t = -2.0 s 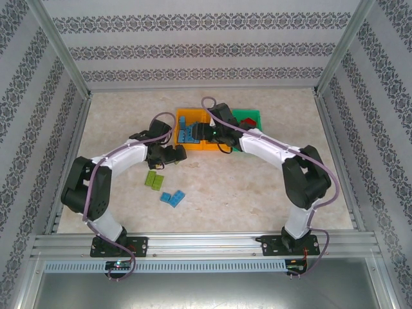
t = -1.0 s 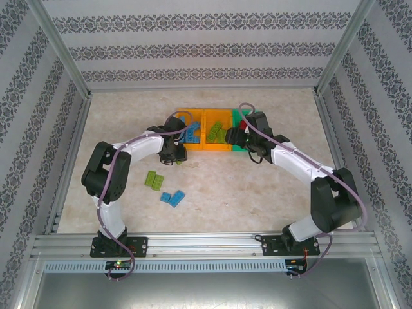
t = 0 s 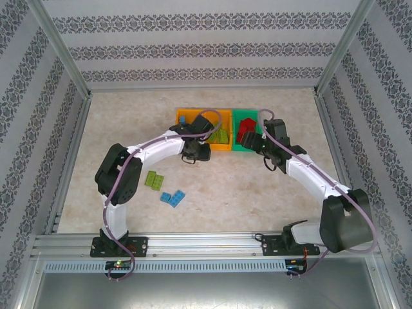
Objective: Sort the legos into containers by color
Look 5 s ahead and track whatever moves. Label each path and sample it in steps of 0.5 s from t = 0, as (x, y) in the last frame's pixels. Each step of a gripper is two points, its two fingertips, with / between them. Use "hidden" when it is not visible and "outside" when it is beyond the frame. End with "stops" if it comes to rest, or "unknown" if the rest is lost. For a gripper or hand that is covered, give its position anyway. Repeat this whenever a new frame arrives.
long blue lego brick: (177, 198) (177, 198) (177, 198) hidden hidden hidden hidden hidden hidden hidden (187, 121)
robot's left gripper: (200, 157)/(205, 157) (215, 130)/(221, 130) (205, 129)/(222, 130) (185, 124)/(207, 124) (157, 145)/(179, 141) (150, 148)/(172, 142) (142, 158)/(164, 152) (139, 180)/(162, 176) (152, 192)/(174, 193) (157, 196)/(176, 198) (161, 198)/(173, 199)
robot's right gripper: (245, 139)/(261, 145) (243, 153)/(258, 156) (204, 186)/(221, 175) (175, 206)/(188, 189) (171, 210)/(183, 192) (176, 204)/(183, 193) (180, 175)/(190, 165) (179, 134)/(190, 129) (179, 128)/(194, 124) (182, 131)/(199, 127) (201, 130)/(219, 127)

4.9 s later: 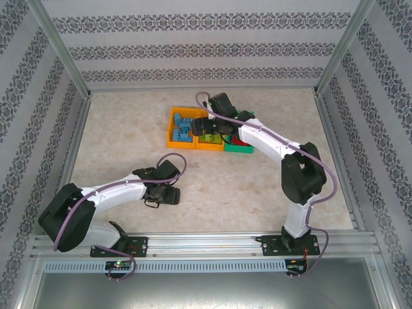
robot's left gripper: (160, 198)/(175, 199) (165, 194)/(173, 194) (172, 147)/(180, 147) (179, 129)/(187, 129) (170, 133)/(187, 133) (142, 174)/(161, 172) (145, 183)/(162, 181) (155, 182)/(172, 181) (161, 181)/(177, 181) (171, 181)/(186, 182) (177, 181)/(187, 181)
robot's right gripper: (196, 128)/(214, 125) (218, 139)/(237, 138) (223, 161)/(242, 159) (228, 166)/(248, 164) (229, 166)/(249, 165) (229, 168)/(249, 167) (228, 166)/(248, 165) (229, 165)/(248, 164) (233, 166)/(252, 166) (236, 168)/(256, 168) (238, 167)/(258, 168)

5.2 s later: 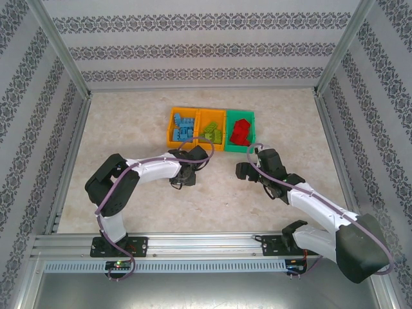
long green lego brick: hidden (167, 169) (167, 169) (167, 169) (167, 170) (168, 170) (169, 169) hidden hidden hidden (209, 127)
robot's left gripper: (179, 180)/(187, 181) (203, 168)/(209, 169) (209, 136)/(216, 137) (197, 132)/(215, 133) (155, 166)/(177, 163) (158, 173)/(175, 169) (166, 170)/(172, 169) (191, 140)/(197, 139) (203, 125)/(212, 125) (183, 132)/(205, 133) (125, 147)/(149, 144)
robot's right gripper: (240, 167)/(260, 168) (245, 166)/(265, 168) (247, 168)/(268, 170) (247, 168)/(267, 170) (245, 169)/(266, 170) (245, 169)/(265, 171) (245, 168)/(265, 170) (245, 168)/(265, 170) (246, 168)/(266, 170) (249, 165)/(270, 167) (270, 141)/(293, 144)

